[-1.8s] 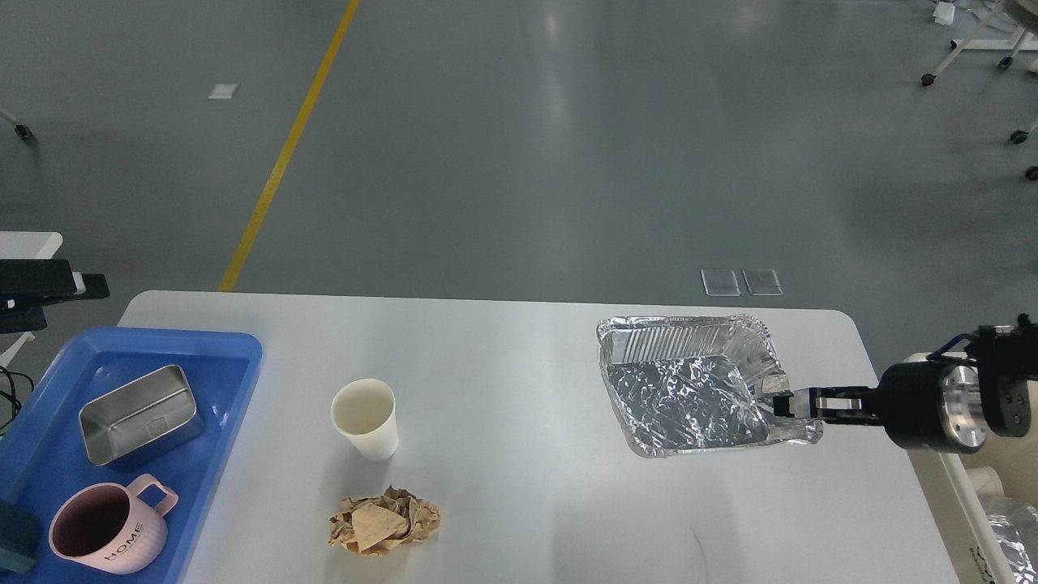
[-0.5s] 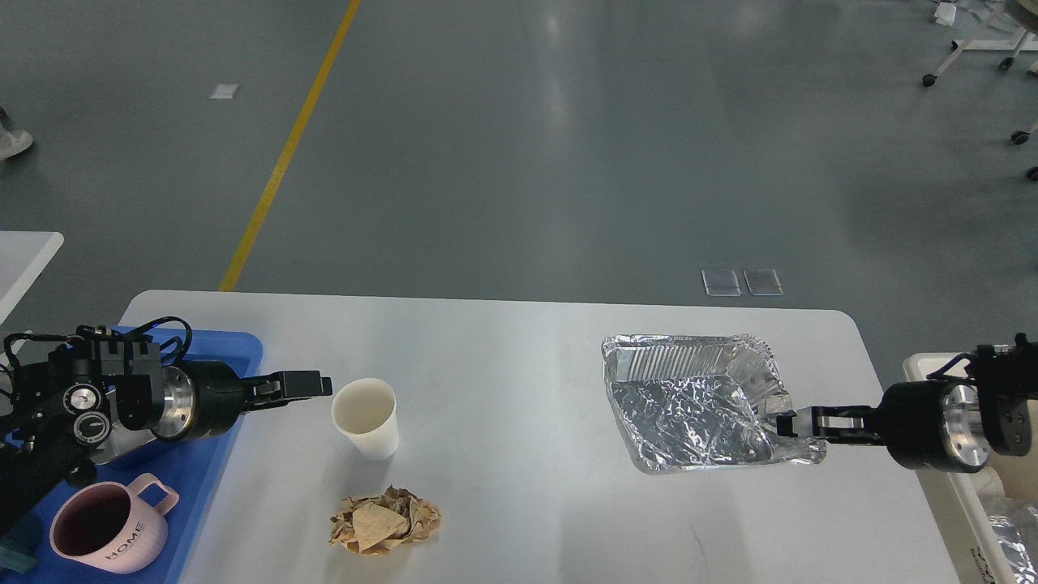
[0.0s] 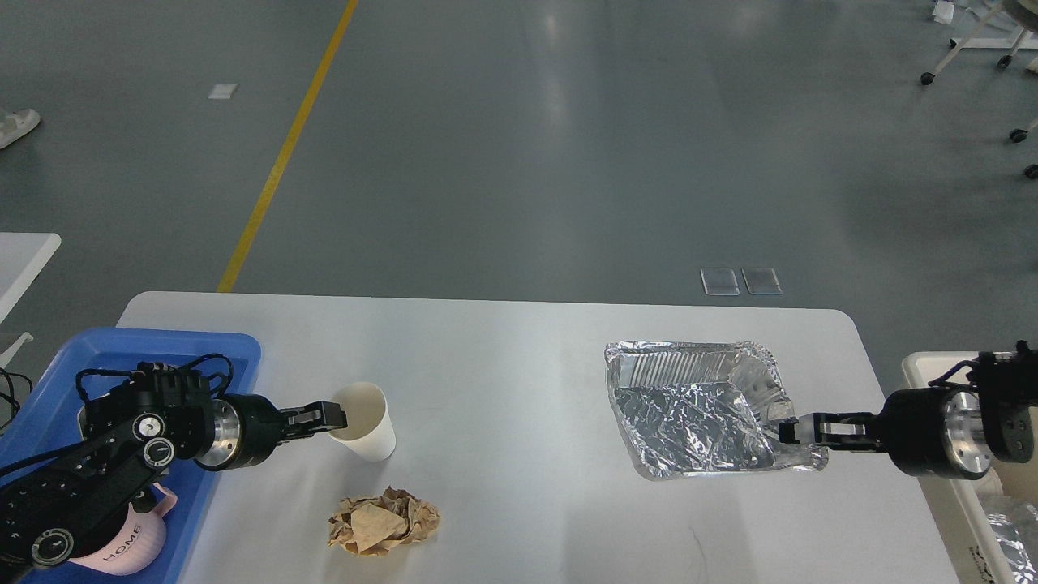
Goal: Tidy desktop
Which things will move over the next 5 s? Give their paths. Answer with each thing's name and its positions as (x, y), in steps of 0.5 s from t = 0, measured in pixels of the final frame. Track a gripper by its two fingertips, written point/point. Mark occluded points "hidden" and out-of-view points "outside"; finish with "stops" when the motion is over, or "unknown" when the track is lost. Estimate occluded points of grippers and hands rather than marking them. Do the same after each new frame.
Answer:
aluminium foil tray: (707, 410) (707, 414) (701, 414) (695, 414) (692, 412) (689, 409) (686, 405) (687, 401) (692, 398) (696, 401) (700, 406)
white paper cup: (365, 420) (365, 431) (344, 256) (497, 168) (669, 251) (715, 332) (712, 378) (724, 381) (746, 371) (757, 371) (760, 375)
robot's left gripper: (336, 419)/(322, 423) (345, 433)/(344, 433) (326, 240)/(324, 241) (471, 144)/(468, 145) (693, 262)/(689, 261) (686, 328)/(681, 325) (692, 365)/(682, 359) (719, 378)/(662, 343) (752, 296)/(683, 275) (632, 115)/(571, 142) (422, 84)/(389, 127)
robot's right gripper: (774, 429)/(774, 429) (774, 432)/(774, 432) (767, 432)/(767, 432) (762, 431)/(762, 431) (758, 431)/(758, 431) (754, 423)/(754, 423) (754, 416)/(754, 416) (755, 415)/(755, 415) (761, 414)/(761, 414) (764, 414)/(764, 414) (767, 421)/(767, 421)

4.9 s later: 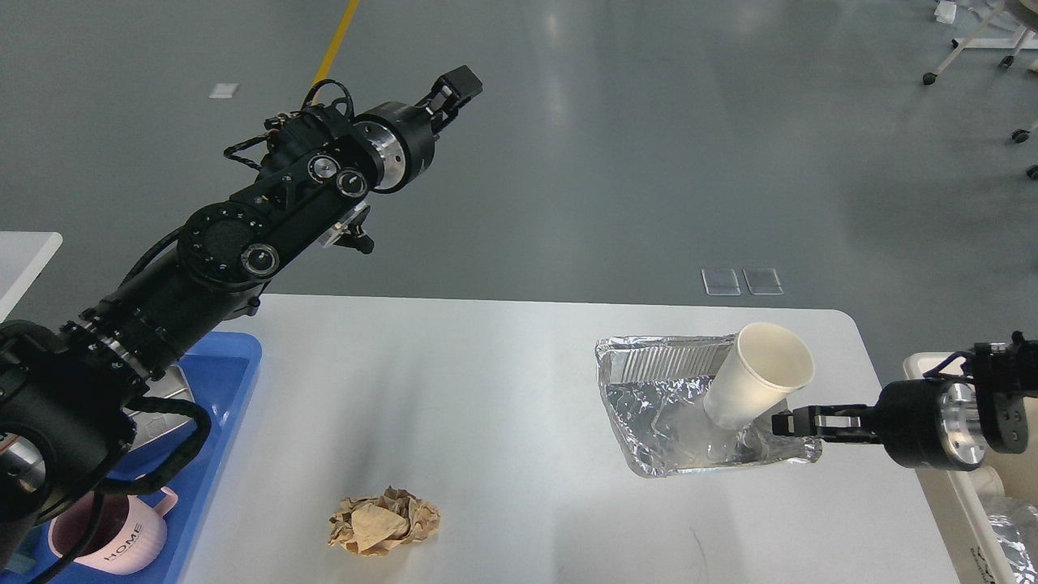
aluminium foil tray: (699, 406) (702, 407) (697, 412) (697, 419) (691, 422) (684, 425) (683, 428) (683, 433) (683, 438) stops
white paper cup: (759, 375) (762, 378) (756, 380) (756, 384) (746, 386) (740, 389) (738, 393) (738, 396) (738, 402) stops
robot's left gripper: (463, 83)/(427, 126) (327, 127)/(308, 171) (296, 279)/(257, 303) (196, 333)/(138, 341) (126, 369)/(56, 368) (120, 345)/(49, 335) (159, 402)/(93, 392) (171, 474)/(109, 458) (241, 476)/(182, 459) (337, 516)/(282, 502) (383, 517)/(333, 507)
robot's right gripper: (767, 421)/(767, 421) (769, 426)/(769, 426) (764, 428)/(764, 428) (765, 434)/(765, 434) (757, 436)/(757, 436) (749, 440)/(749, 440) (750, 442)/(750, 442) (751, 447)/(751, 447) (750, 452)/(750, 452) (752, 455)/(752, 455) (754, 460)/(754, 460)

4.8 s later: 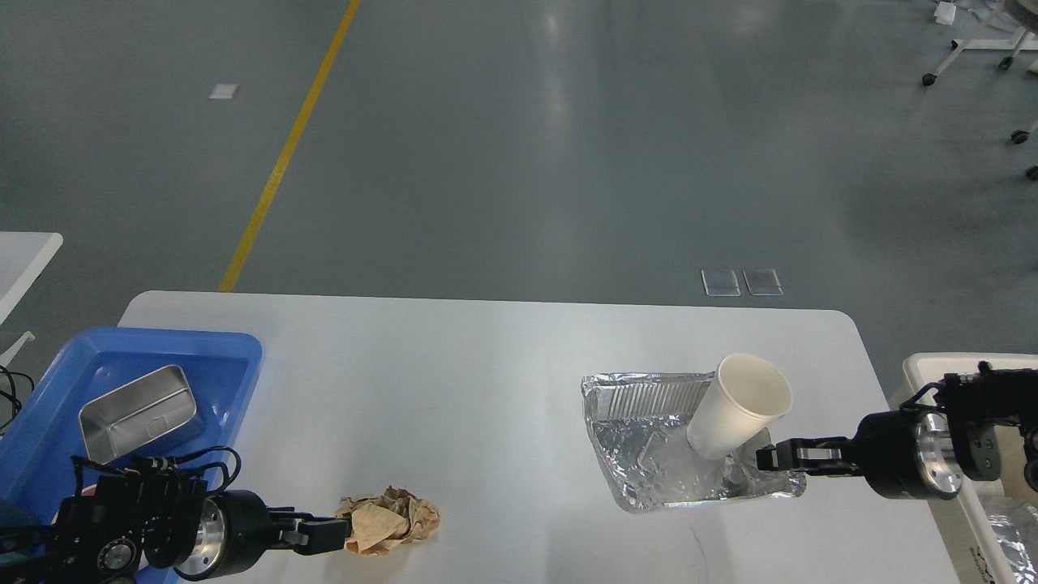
aluminium foil tray: (684, 441) (687, 443) (689, 444) (685, 444) (674, 442) (675, 427) (677, 412) (679, 404) (706, 383) (773, 344) (938, 297)
white paper cup: (740, 406) (741, 407) (743, 409) (738, 408) (726, 402) (726, 387) (728, 371) (731, 362) (762, 343) (837, 313) (1011, 297)
crumpled brown paper: (384, 521) (384, 531) (383, 542) (392, 463) (486, 354) (595, 362) (657, 396) (674, 409) (699, 391) (762, 352) (931, 303)
robot's left gripper: (355, 521)/(302, 512) (379, 525)/(362, 521) (363, 542)/(363, 542) (374, 460)/(374, 460) (461, 335)/(461, 335) (616, 349)/(615, 349) (645, 385)/(643, 384) (662, 401)/(627, 386) (693, 347)/(635, 335) (688, 240)/(629, 248) (526, 49)/(493, 100)
robot's right gripper: (752, 457)/(752, 457) (753, 460)/(753, 460) (756, 460)/(756, 460) (751, 459)/(751, 459) (738, 458)/(738, 458) (743, 442)/(743, 442) (740, 422)/(740, 422) (739, 422)/(739, 422) (757, 409)/(757, 409) (835, 378)/(835, 378) (1014, 355)/(1014, 355)

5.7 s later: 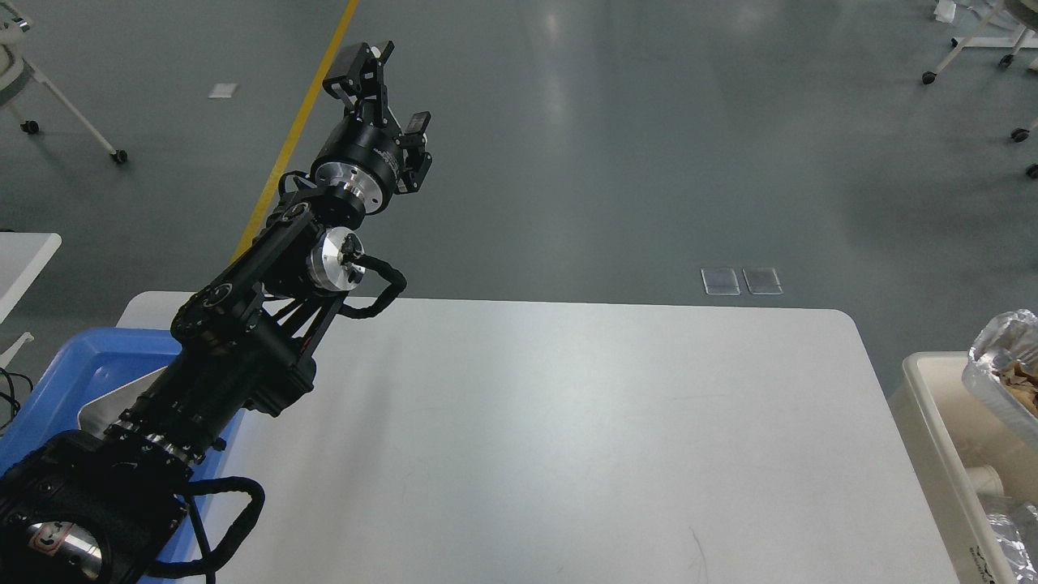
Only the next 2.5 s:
aluminium foil tray: (1030, 378) (1030, 418) (996, 494) (1002, 519) (1007, 522) hidden
white paper cup: hidden hidden (1027, 532) (1031, 561) hidden hidden
crumpled brown paper: (1032, 391) (1032, 431) (990, 494) (999, 534) hidden hidden
robot's left gripper: (389, 49)/(423, 114) (342, 88)/(393, 144) (308, 108)/(367, 156) (296, 102)/(364, 143) (293, 125)/(361, 163) (290, 153)/(357, 190)
robot's right gripper: outside outside outside outside/(1033, 395) (874, 201)/(833, 254) (773, 161)/(721, 215)

